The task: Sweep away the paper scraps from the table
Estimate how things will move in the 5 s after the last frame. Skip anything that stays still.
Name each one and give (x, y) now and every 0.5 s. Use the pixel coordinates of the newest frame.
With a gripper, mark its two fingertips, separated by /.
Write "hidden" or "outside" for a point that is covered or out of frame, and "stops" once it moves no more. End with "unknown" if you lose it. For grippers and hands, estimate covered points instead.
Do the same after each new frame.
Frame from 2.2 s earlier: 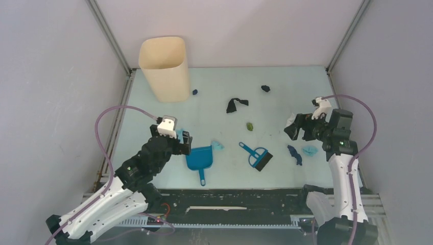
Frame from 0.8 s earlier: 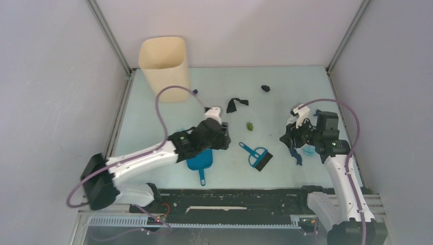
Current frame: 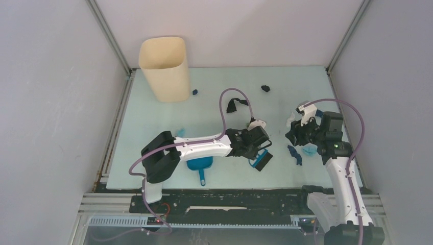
blue hand brush: (258, 157) (258, 157) (258, 157) (258, 158) (250, 154) (236, 162) (232, 172) (236, 172) (242, 169) (250, 163) (257, 158)
robot's left gripper: (246, 151)/(253, 154) (246, 154)/(252, 157) (248, 157)/(251, 159) (248, 158)/(251, 159) (242, 157)/(242, 157) (222, 156)/(222, 156) (227, 166)/(227, 166) (230, 165)/(230, 165) (229, 165)/(229, 165) (223, 148)/(232, 164) (226, 149)/(236, 159)
robot's right gripper: (286, 135)/(293, 131) (286, 134)/(294, 131) (287, 134)/(295, 131) (287, 134)/(295, 131) (286, 135)/(293, 131) (275, 137)/(282, 133) (248, 146)/(251, 144) (237, 152)/(240, 151) (238, 153)/(238, 153) (253, 145)/(253, 145) (270, 143)/(270, 143)

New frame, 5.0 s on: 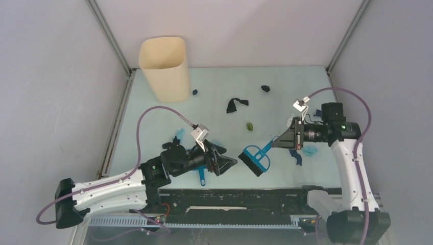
blue hand brush: (258, 158) (258, 157) (258, 157) (257, 158) (249, 171) (248, 164) (248, 156) (248, 151) (248, 151) (249, 150) (250, 148)
robot's left gripper: (227, 150)/(237, 160) (238, 155)/(245, 165) (248, 156)/(250, 161) (251, 160)/(251, 160) (239, 174)/(239, 174) (242, 163)/(242, 163) (238, 158)/(238, 158) (239, 152)/(239, 152) stops
robot's right gripper: (271, 144)/(271, 144) (275, 139)/(275, 139) (273, 143)/(273, 143) (274, 143)/(274, 143) (278, 132)/(277, 128) (278, 103)/(284, 100) (268, 142)/(268, 136) (267, 144)/(265, 140) (265, 145)/(264, 142) stops

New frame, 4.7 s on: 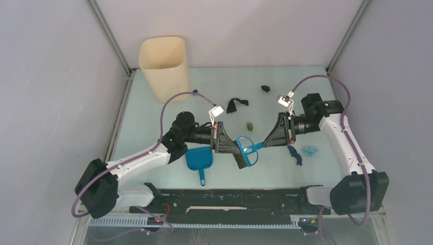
blue hand brush: (249, 150) (252, 146) (262, 145) (265, 138) (265, 138) (265, 138) (267, 137) (270, 135) (270, 135) (270, 135) (299, 126)
blue dustpan: (200, 161) (200, 161) (200, 161) (200, 161) (200, 161) (205, 159) (215, 165) (230, 173) (231, 173) (231, 173) (242, 167)
small light blue paper scrap: hidden hidden (217, 145) (217, 145) (218, 145) (224, 147) stops
robot's left gripper: (240, 151)/(240, 151) (236, 146)/(239, 148) (195, 158)/(207, 157) (193, 173)/(207, 173) (198, 177)/(207, 178) (197, 178)/(200, 179) (198, 185)/(200, 187) (213, 184)/(217, 188) (210, 182)/(218, 190) (215, 185)/(218, 189) (220, 176)/(222, 178)
robot's right gripper: (263, 144)/(263, 143) (265, 141)/(265, 141) (274, 139)/(274, 139) (276, 136)/(276, 136) (276, 136)/(276, 136) (275, 136)/(275, 136) (279, 135)/(279, 135) (280, 134)/(280, 134) (281, 134)/(281, 134) (280, 134)/(280, 134) (299, 123)/(299, 123)

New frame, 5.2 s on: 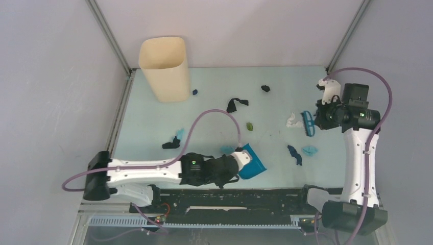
blue hand brush: (311, 122) (337, 166) (310, 160) (301, 143) (324, 111) (320, 111) (312, 127) (308, 143) (298, 143) (298, 134) (299, 132)
blue dustpan: (246, 164) (246, 168) (244, 168) (243, 170) (242, 175) (241, 177) (240, 178) (240, 178) (241, 179) (247, 178) (256, 176)
long dark blue paper scrap: (295, 155) (295, 155) (287, 153) (283, 152) (283, 152) (283, 152) (283, 152) (283, 152) (276, 154) (270, 157) (270, 157)
round light blue paper scrap: (310, 150) (310, 150) (310, 150) (310, 150) (310, 150) (310, 150) (306, 150) (299, 150) (286, 153) (282, 155) (282, 155)
white paper scrap: (294, 121) (294, 121) (294, 121) (294, 121) (294, 121) (294, 121) (289, 122) (283, 124) stops
small dark blue paper scrap: (319, 114) (319, 114) hidden hidden (319, 114) (315, 117) (307, 124) (298, 131) (294, 134) stops
robot's left gripper: (227, 175)/(228, 177) (226, 177)/(228, 179) (225, 177)/(227, 179) (224, 177)/(226, 180) (224, 181)/(225, 184) (223, 182)/(224, 185) (223, 183)/(224, 185) (222, 183)/(224, 186) (222, 184)/(223, 186) (232, 182)/(234, 184) (238, 181)/(239, 183)
robot's right gripper: (317, 122)/(317, 122) (340, 163)/(340, 163) (312, 159)/(312, 159) (300, 139)/(300, 139) (332, 90)/(332, 90) (325, 102)/(325, 102) (304, 116)/(304, 116) (326, 146)/(326, 146) (297, 141)/(297, 141) (314, 116)/(314, 116) (300, 128)/(300, 128)

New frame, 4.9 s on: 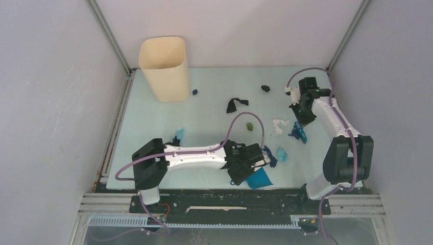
blue hand brush: (301, 131) (282, 147) (272, 157) (294, 125) (284, 117) (276, 139) (279, 141) (284, 137) (282, 149) (277, 153) (268, 156)
blue dustpan: (255, 177) (262, 170) (262, 165) (260, 162) (256, 159) (256, 156) (252, 152) (247, 148) (236, 169) (251, 174) (259, 171)
long dark blue paper scrap: (270, 157) (271, 158) (266, 163) (263, 162) (259, 158) (260, 155) (256, 152) (250, 148) (242, 170) (256, 176) (265, 173)
round light blue paper scrap: (282, 155) (282, 157) (274, 160) (273, 160) (271, 157) (270, 159) (269, 161) stops
white paper scrap: (279, 125) (279, 125) (279, 125) (279, 125) (278, 126) (270, 143) (262, 146) (256, 144) (244, 169) (260, 175) (264, 174)
small dark blue paper scrap: (294, 134) (276, 147) hidden hidden hidden hidden hidden (245, 133) hidden hidden hidden
robot's left gripper: (237, 181)/(239, 183) (247, 176)/(249, 178) (245, 172)/(247, 174) (244, 171)/(246, 173) (239, 168)/(241, 170) (242, 164)/(244, 165) (243, 169)/(245, 170) (234, 161)/(235, 163) (216, 178)/(217, 180) (232, 183)/(234, 185) (240, 179)/(241, 181)
robot's right gripper: (303, 125)/(303, 125) (284, 143)/(284, 143) (281, 147)/(281, 147) (300, 120)/(300, 120) (290, 107)/(290, 107) (279, 132)/(279, 132) (278, 133)/(278, 133) (289, 131)/(289, 131) (288, 144)/(288, 144) (282, 148)/(282, 148) (274, 151)/(274, 151)

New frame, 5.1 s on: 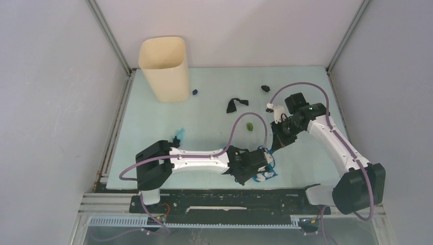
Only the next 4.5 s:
blue hand brush: (267, 157) (274, 144) (285, 139) (292, 136) stops
blue dustpan: (260, 170) (261, 165) (259, 156) (259, 142) (262, 124) (250, 99) (231, 75) (210, 57) (190, 51) (172, 49)
long dark blue paper scrap: (267, 172) (267, 167) (264, 159) (264, 145) (267, 127) (253, 103) (235, 78) (213, 59) (190, 55) (167, 57)
round light blue paper scrap: (265, 160) (266, 156) (264, 148) (264, 133) (268, 116) (255, 89) (236, 66) (212, 46) (187, 44) (162, 48)
white paper scrap: (265, 174) (267, 168) (265, 158) (264, 144) (267, 126) (253, 100) (235, 76) (212, 55) (190, 51) (167, 53)
small dark blue paper scrap: hidden (258, 147) (256, 140) (255, 128) (256, 110) hidden hidden hidden hidden hidden
robot's left gripper: (242, 177)/(243, 179) (245, 174)/(246, 176) (241, 166)/(242, 168) (245, 152)/(247, 153) (249, 141)/(251, 142) (237, 116)/(240, 117) (220, 95)/(223, 96) (205, 73)/(208, 73) (189, 73)/(191, 72) (180, 67)/(180, 65)
robot's right gripper: (274, 149)/(274, 149) (281, 143)/(281, 143) (298, 130)/(298, 130) (302, 135)/(302, 135) (300, 135)/(300, 135) stops

